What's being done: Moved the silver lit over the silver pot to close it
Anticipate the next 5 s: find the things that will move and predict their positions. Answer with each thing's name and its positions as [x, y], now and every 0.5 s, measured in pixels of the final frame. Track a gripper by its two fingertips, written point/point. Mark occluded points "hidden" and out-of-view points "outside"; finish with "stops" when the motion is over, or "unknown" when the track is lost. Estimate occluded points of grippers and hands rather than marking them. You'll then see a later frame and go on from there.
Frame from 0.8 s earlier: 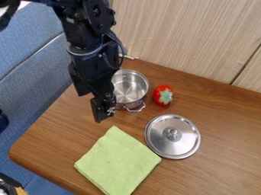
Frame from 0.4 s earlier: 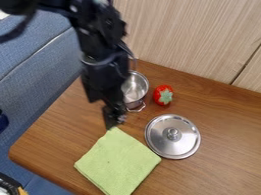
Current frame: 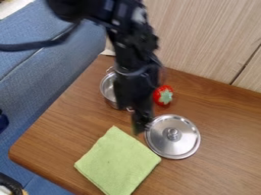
silver pot lid: [172, 136] [172, 136] [173, 137] [174, 137] [175, 138] [162, 119] [149, 100] [138, 90] [129, 88] [122, 85] [122, 85]
black robot gripper: [137, 134]/[122, 108] [161, 143]/[149, 123] [176, 147]/[168, 132] [179, 145]/[172, 133] [181, 142]/[177, 135] [167, 123]/[163, 115] [153, 103]/[149, 96] [142, 93]/[138, 87] [133, 89]/[129, 83] [127, 86]/[122, 81] [130, 89]/[122, 80]

